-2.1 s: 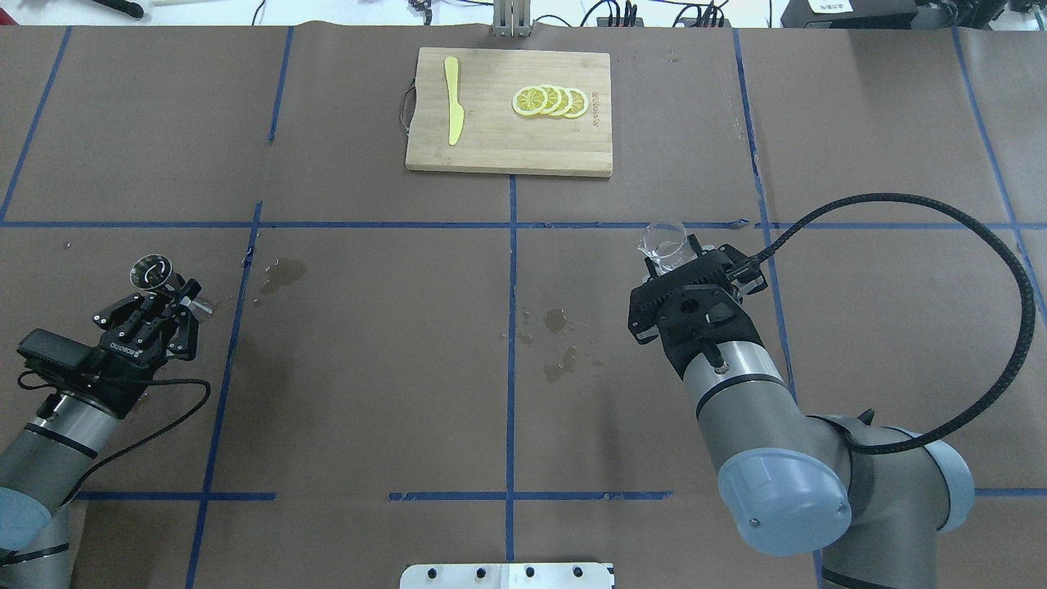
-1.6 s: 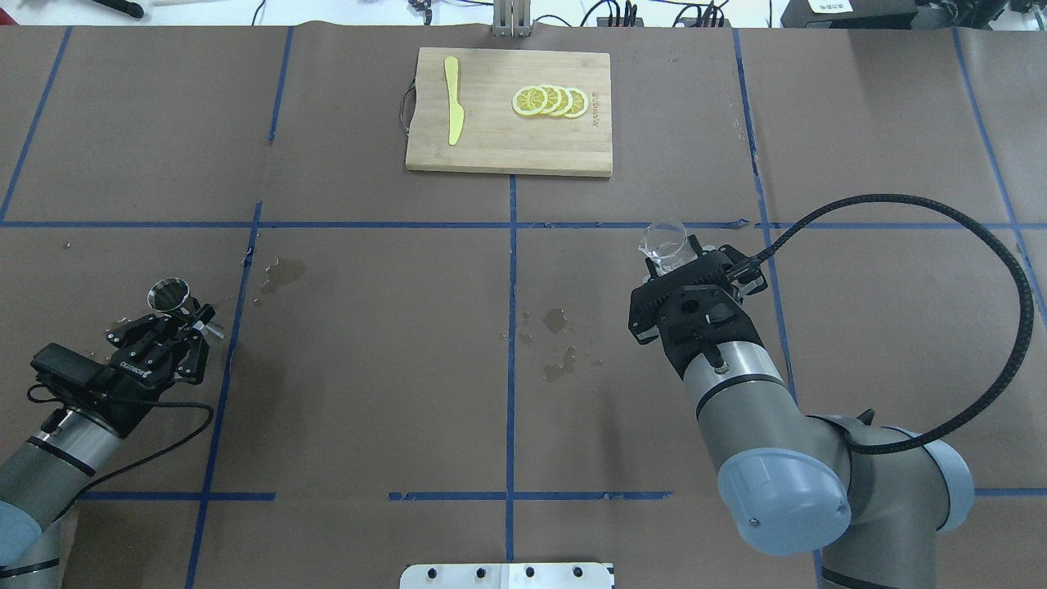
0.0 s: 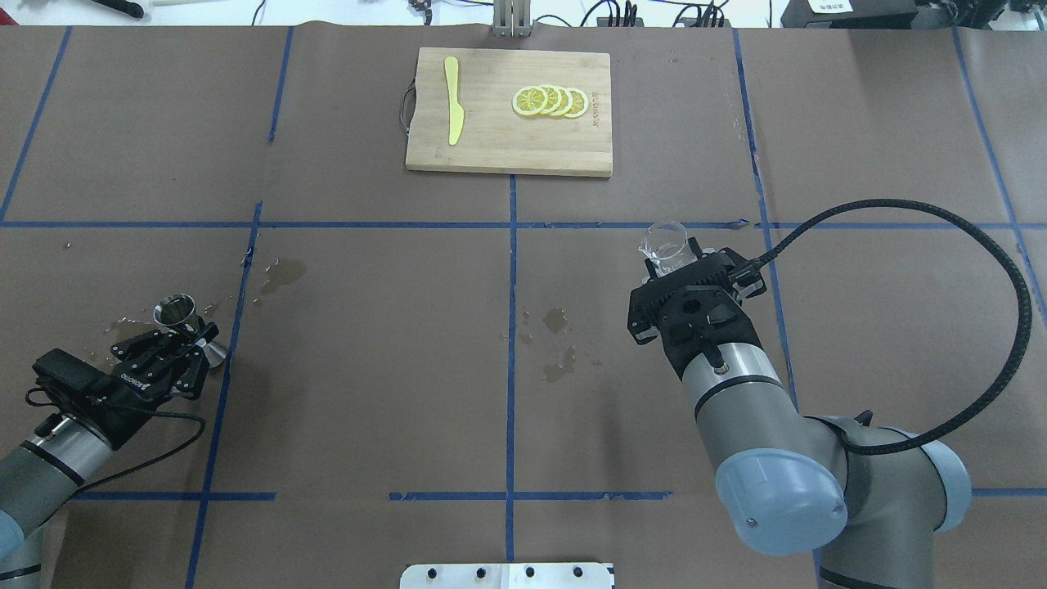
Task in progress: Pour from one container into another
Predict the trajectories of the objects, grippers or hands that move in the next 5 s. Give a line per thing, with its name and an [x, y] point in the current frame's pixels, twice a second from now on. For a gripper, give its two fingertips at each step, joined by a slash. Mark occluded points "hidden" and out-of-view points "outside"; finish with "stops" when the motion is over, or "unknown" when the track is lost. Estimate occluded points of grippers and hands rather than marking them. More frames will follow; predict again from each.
clear glass beaker: [663, 245] [663, 245] [663, 245] [663, 245] [663, 245] [661, 244] [661, 244] [661, 244] [661, 244] [667, 246] [686, 251]
robot's left gripper: [208, 322]/[219, 328] [208, 322]/[219, 327] [208, 323]/[219, 328] [209, 324]/[219, 329] [208, 325]/[222, 332] [190, 324]/[230, 343] [184, 327]/[225, 348] [167, 344]/[206, 370] [135, 383]/[168, 414] [49, 384]/[88, 418] outside/[32, 349]
robot's right gripper: [652, 260]/[690, 243] [651, 261]/[689, 243] [650, 260]/[688, 243] [650, 260]/[688, 243] [650, 260]/[688, 242] [649, 259]/[687, 241] [648, 259]/[687, 241] [647, 258]/[685, 240] [648, 258]/[686, 240] [651, 260]/[690, 243] [672, 264]/[710, 249]

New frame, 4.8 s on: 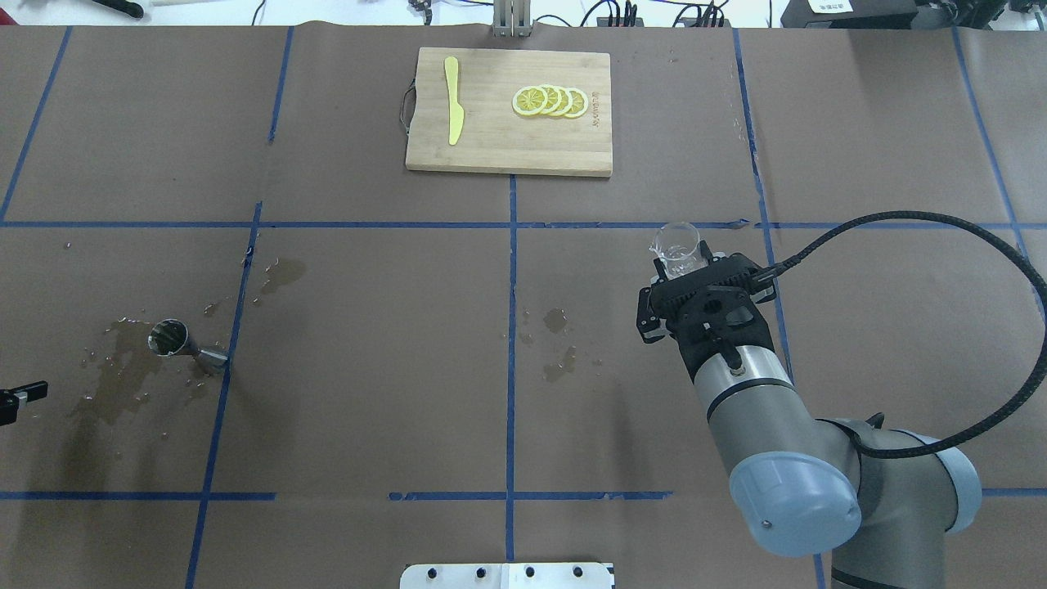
clear glass beaker: [677, 249] [698, 254] [706, 257] [712, 259] [726, 267] [745, 279] [796, 299] [805, 310] [805, 316] stops
robot's left gripper: [6, 356]/[49, 386] outside/[14, 297] outside outside outside outside outside stops
robot's right gripper: [661, 261]/[699, 246] [680, 264]/[719, 250] [686, 264]/[725, 252] [691, 264]/[730, 254] [703, 272]/[741, 264] [734, 285]/[769, 279] [780, 302]/[813, 297] [782, 309]/[814, 305] [781, 317]/[812, 313] [781, 321]/[813, 316] [772, 330]/[821, 323]

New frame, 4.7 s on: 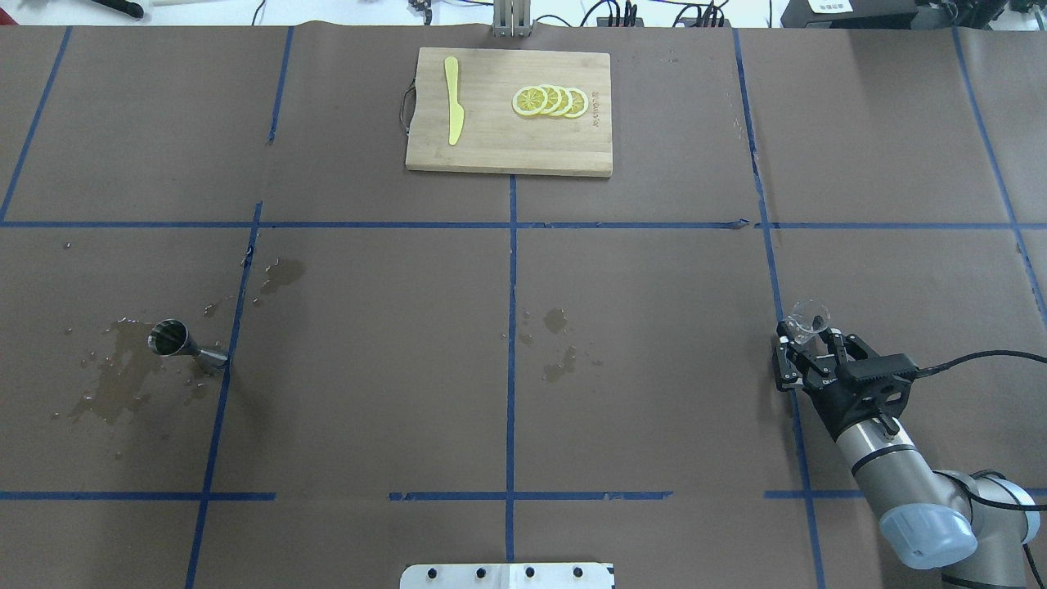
robot's right gripper: [780, 322]/[813, 317] [768, 335]/[825, 326] [805, 361]/[861, 348] [865, 391]/[919, 375] [927, 353]/[982, 339] [977, 277]/[1036, 260] outside outside outside outside outside

